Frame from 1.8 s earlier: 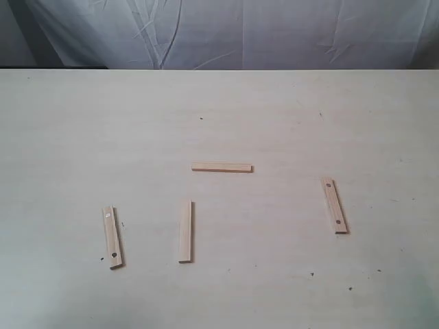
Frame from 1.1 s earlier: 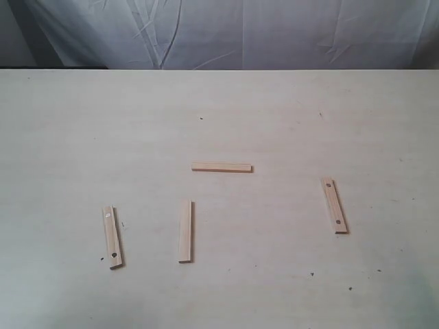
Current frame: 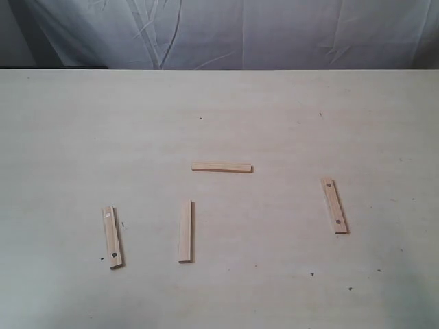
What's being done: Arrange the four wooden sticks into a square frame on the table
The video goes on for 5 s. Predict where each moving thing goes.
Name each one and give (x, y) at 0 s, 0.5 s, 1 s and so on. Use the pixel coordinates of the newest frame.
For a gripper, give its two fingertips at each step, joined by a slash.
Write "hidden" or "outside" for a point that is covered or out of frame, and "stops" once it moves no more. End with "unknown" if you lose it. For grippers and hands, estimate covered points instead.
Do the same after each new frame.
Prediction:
robot's left gripper: outside outside outside outside outside outside (15, 143)/(15, 143) (33, 107)/(33, 107) (118, 159)/(118, 159) (129, 154)/(129, 154) (131, 150)/(131, 150)
robot's right gripper: outside outside outside outside outside outside (436, 156)/(436, 156) (330, 174)/(349, 174) (319, 197)/(341, 199) (319, 201)/(346, 202) (326, 207)/(339, 208)

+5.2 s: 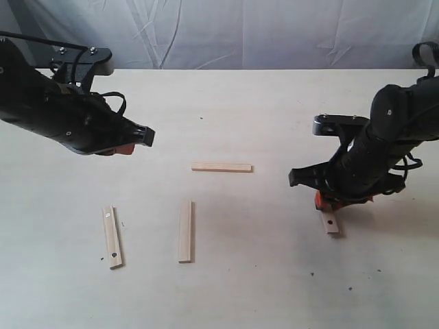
wooden stick with two dots: (327, 205) (235, 173) (240, 180) (244, 184) stops
plain wooden stick: (185, 231) (185, 231) (185, 231) (185, 231) (185, 231) (183, 229) (173, 218) (170, 202) (196, 173) (204, 178) (198, 182)
robot's left gripper: (131, 148)/(132, 148) (91, 125)/(91, 125) (91, 125)/(91, 125) (114, 146)/(114, 146) (179, 212)/(179, 212) (179, 220)/(206, 222) (180, 231)/(202, 233) (163, 191)/(177, 192) (195, 175)/(207, 176) (196, 179)/(208, 180) (192, 180)/(205, 182)
robot's right gripper: (317, 206)/(330, 207) (228, 172)/(241, 174) (237, 182)/(253, 184) (241, 158)/(260, 164) (299, 119)/(319, 123) (287, 122)/(308, 125) (288, 122)/(308, 125) (287, 119)/(307, 121) (285, 109)/(305, 111) stops

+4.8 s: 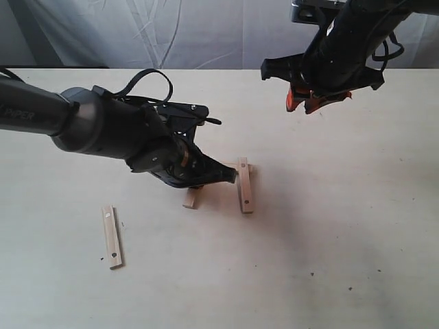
wooden stick with two dots: (112, 237) (112, 237) (112, 237) (112, 237) (112, 237) (115, 231) (141, 219) (182, 205) (222, 191) (218, 191) (215, 192)
robot's left gripper: (192, 179)/(204, 181) (189, 181)/(209, 182) (85, 132)/(106, 136) (23, 91)/(23, 91) (19, 84)/(20, 84) (19, 83)/(20, 83) (25, 105)/(26, 105) (31, 101)/(31, 101) stops
robot's right gripper: (288, 107)/(307, 109) (287, 108)/(307, 109) (262, 114)/(283, 116) (118, 227)/(141, 221) (99, 238)/(128, 226) (110, 239)/(125, 234) (164, 179)/(175, 169) (215, 203)/(220, 191) (224, 198)/(226, 186) (220, 198)/(223, 185) (215, 199)/(218, 187)

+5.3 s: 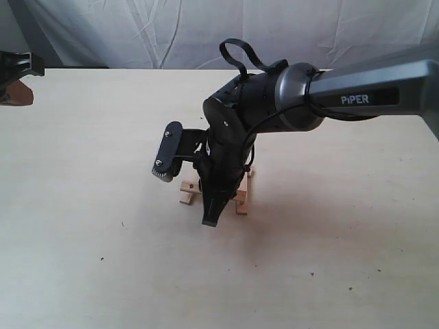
robot's left gripper: (31, 99)/(31, 98) (31, 97)/(32, 97) (63, 100)/(64, 100) (76, 119)/(77, 119) (13, 123)/(13, 123) outside outside stops
robot's right gripper: (214, 199)/(217, 187) (214, 212)/(220, 190) (238, 178)/(238, 178) (358, 152)/(358, 152) outside outside outside outside outside outside outside

